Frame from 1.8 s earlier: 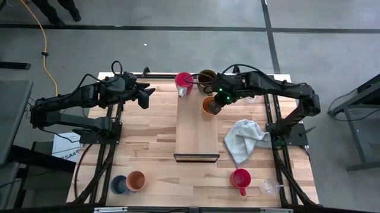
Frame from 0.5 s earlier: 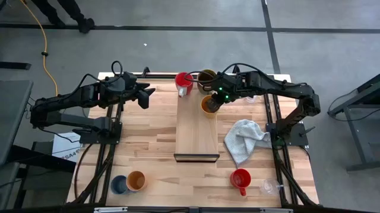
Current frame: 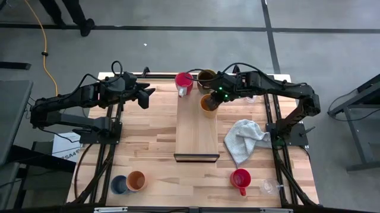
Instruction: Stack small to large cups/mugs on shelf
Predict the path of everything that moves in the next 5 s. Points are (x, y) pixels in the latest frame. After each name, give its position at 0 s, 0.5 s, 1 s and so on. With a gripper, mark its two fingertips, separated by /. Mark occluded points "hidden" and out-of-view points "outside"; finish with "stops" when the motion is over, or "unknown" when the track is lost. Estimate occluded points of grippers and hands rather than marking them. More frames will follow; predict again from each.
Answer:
robot's left gripper: (150, 85)/(155, 89) (150, 85)/(155, 89) (150, 85)/(155, 89) (150, 85)/(155, 89) (150, 85)/(155, 89) (150, 85)/(155, 89) (150, 85)/(155, 89) (150, 85)/(155, 89) (152, 89)/(156, 93) (154, 91)/(157, 96) (156, 111)/(157, 116)
robot's right gripper: (211, 98)/(214, 96) (212, 94)/(215, 92) (227, 95)/(230, 92) (222, 117)/(222, 117) (214, 117)/(214, 117) (212, 115)/(212, 115) (215, 117)/(215, 117) (238, 126)/(238, 126) (238, 118)/(238, 118) (241, 93)/(241, 93) (236, 95)/(236, 95)

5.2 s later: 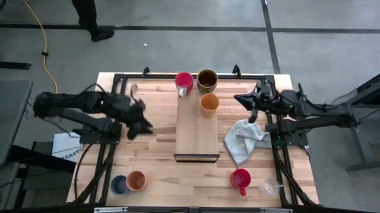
terracotta cup: (137, 181) (137, 181) (137, 181) (136, 179) (139, 159) (163, 108) (180, 108) (183, 108) (186, 108) stops
robot's left gripper: (152, 130)/(153, 135) (144, 158)/(142, 167) (139, 167)/(136, 176) (138, 169)/(137, 174) (138, 150)/(138, 150) (157, 101)/(157, 101) (175, 102)/(175, 102) (179, 101)/(179, 101) (181, 102)/(181, 102) (182, 99)/(184, 103) (180, 86)/(184, 92)

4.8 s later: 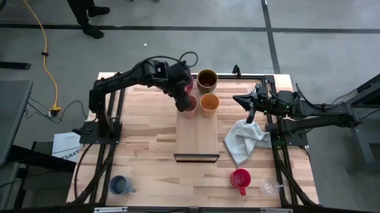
red mug: (240, 180) (240, 180) (240, 180) (240, 180) (240, 180) (240, 180) (240, 180) (240, 180) (245, 180) (243, 158) (235, 135)
robot's left gripper: (183, 93)/(186, 99) (175, 76)/(178, 82) (162, 81)/(163, 85) (158, 91)/(158, 94) stops
robot's right gripper: (233, 97)/(233, 97) (233, 97)/(233, 97) (233, 97)/(233, 97) (233, 96)/(233, 96) (233, 96)/(233, 96) (239, 128)/(241, 125) (245, 163)/(250, 158) (247, 177)/(251, 170) (246, 174)/(248, 171) (252, 153)/(252, 153) (231, 116)/(231, 116)

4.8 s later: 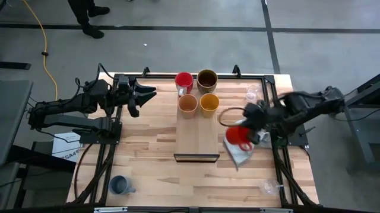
red mug: (239, 136) (229, 133) (219, 131) (210, 128) stops
robot's right gripper: (243, 126)/(243, 126) (221, 117)/(221, 117) (215, 120)/(215, 120) (214, 121)/(215, 119) (212, 121)/(214, 118) (213, 120)/(215, 117) (226, 120)/(229, 113) (241, 126)/(245, 120) (239, 105)/(242, 101) (245, 91)/(250, 90) (257, 96)/(264, 98)

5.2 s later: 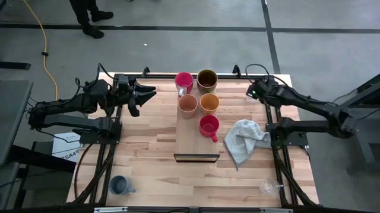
yellow-orange cup: (209, 105) (209, 105) (209, 105) (209, 105) (209, 105) (209, 105) (209, 105) (209, 105) (209, 105) (203, 99) (201, 97)
red mug: (209, 127) (209, 127) (209, 127) (209, 127) (209, 127) (209, 127) (209, 126) (209, 126) (210, 125) (210, 117) (210, 114)
clear glass mug: (252, 94) (252, 94) (252, 94) (252, 83) (235, 83) (218, 112) (208, 146) stops
robot's right gripper: (257, 94)/(263, 97) (255, 93)/(261, 97) (255, 95)/(259, 97) (259, 89)/(259, 89) (250, 71)/(250, 71) (217, 114)/(217, 114) (212, 136)/(212, 136) (208, 138)/(208, 138) (210, 133)/(210, 133) (208, 135)/(208, 135) (209, 137)/(209, 137)

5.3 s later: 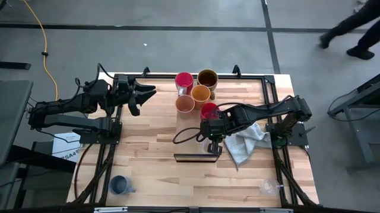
red mug: (210, 114) (210, 114) (210, 114) (210, 115) (210, 115) (210, 114) (210, 114) (209, 116) (208, 121) stops
robot's right gripper: (210, 137)/(210, 137) (212, 140)/(213, 133) (208, 115)/(209, 109) (201, 95)/(201, 95) (215, 114)/(215, 114) (224, 98)/(224, 98) (213, 100)/(213, 100) (212, 104)/(212, 104) (213, 113)/(213, 113) (207, 82)/(207, 82) (192, 82)/(192, 82)

